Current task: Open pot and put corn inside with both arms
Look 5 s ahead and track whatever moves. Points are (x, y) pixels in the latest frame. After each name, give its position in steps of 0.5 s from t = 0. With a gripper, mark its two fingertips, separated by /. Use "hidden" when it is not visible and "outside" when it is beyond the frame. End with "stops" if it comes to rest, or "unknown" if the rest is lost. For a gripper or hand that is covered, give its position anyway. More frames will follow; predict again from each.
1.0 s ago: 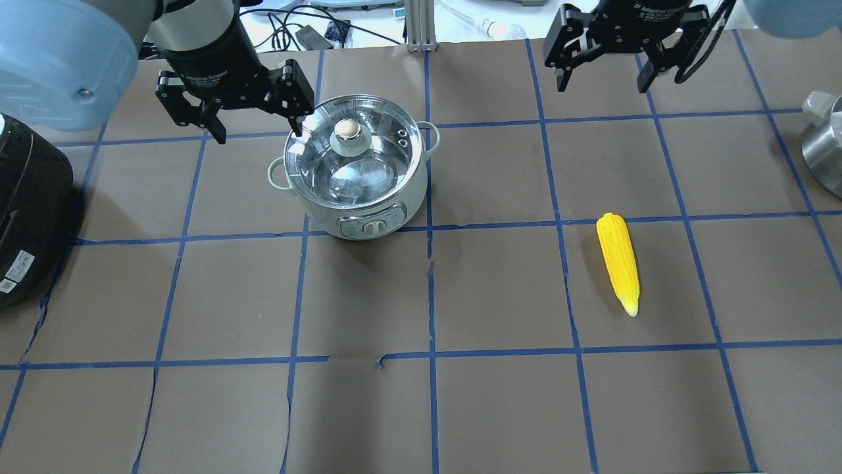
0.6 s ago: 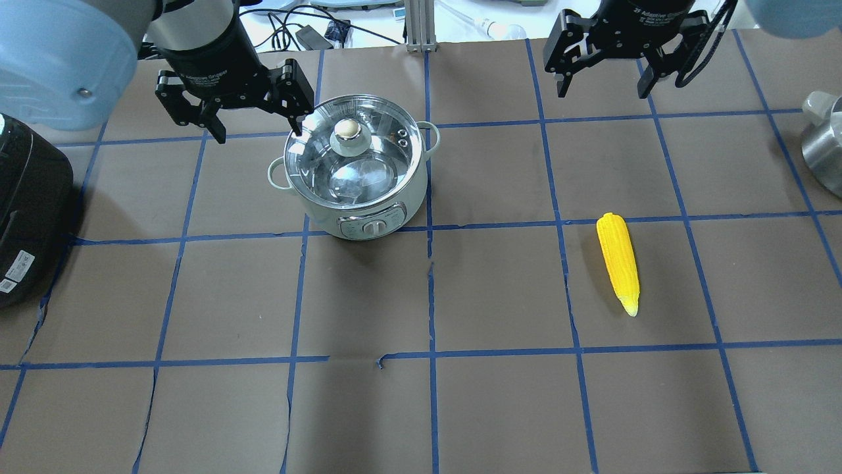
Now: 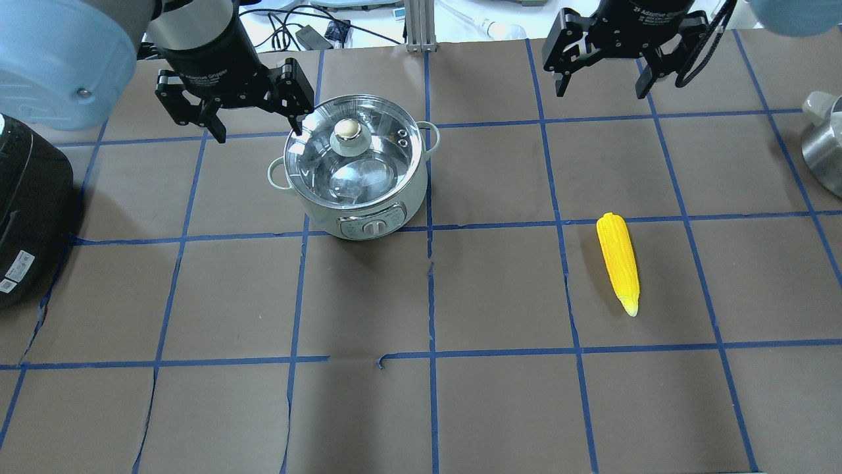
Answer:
glass pot lid: (354, 150) (354, 150) (354, 150) (354, 150) (354, 150) (354, 150) (354, 150) (349, 145) (297, 125) (196, 151) (175, 189)
yellow corn cob: (618, 262) (618, 262) (618, 262) (618, 262) (618, 262) (618, 262) (618, 262) (618, 260) (610, 226) (543, 154) (422, 130)
robot's left gripper: (227, 137)/(297, 131) (228, 137)/(297, 131) (221, 135)/(290, 127) (231, 122)/(296, 110) (287, 110)/(342, 101) (321, 126)/(368, 120) (327, 129)/(370, 125) (332, 128)/(358, 125) (279, 96)/(307, 95) (181, 125)/(207, 128) (161, 183)/(183, 188)
robot's right gripper: (561, 90)/(634, 92) (559, 93)/(631, 96) (563, 95)/(633, 91) (581, 110)/(647, 107) (592, 159)/(648, 157) (591, 219)/(640, 215) (593, 251)/(639, 247) (600, 253)/(629, 251) (609, 219)/(626, 218) (532, 137)/(551, 137) (384, 106)/(403, 108)

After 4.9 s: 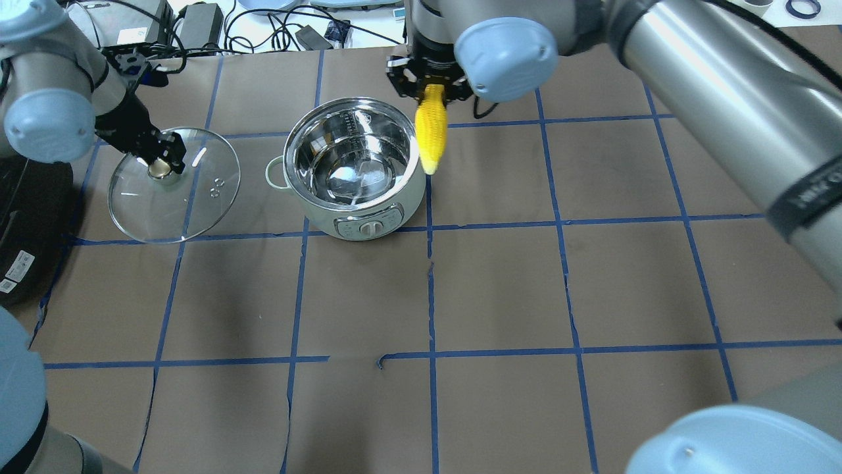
glass pot lid: (174, 184) (185, 215) (189, 229) stops
yellow corn cob: (430, 128) (370, 143) (342, 158) (344, 164) (352, 165) stops
robot's left gripper: (158, 174)/(181, 178) (170, 208)/(192, 212) (145, 190)/(188, 197) (122, 133)/(173, 141) (147, 109)/(210, 113) (210, 115)/(278, 112) stops
robot's right gripper: (400, 106)/(420, 107) (343, 123)/(361, 123) (336, 138)/(354, 139) (325, 136)/(361, 138) (334, 108)/(385, 113) (438, 94)/(493, 99) (523, 111)/(587, 113) (536, 121)/(605, 121) (555, 124)/(625, 114) (561, 114)/(632, 102) (568, 109)/(638, 98)

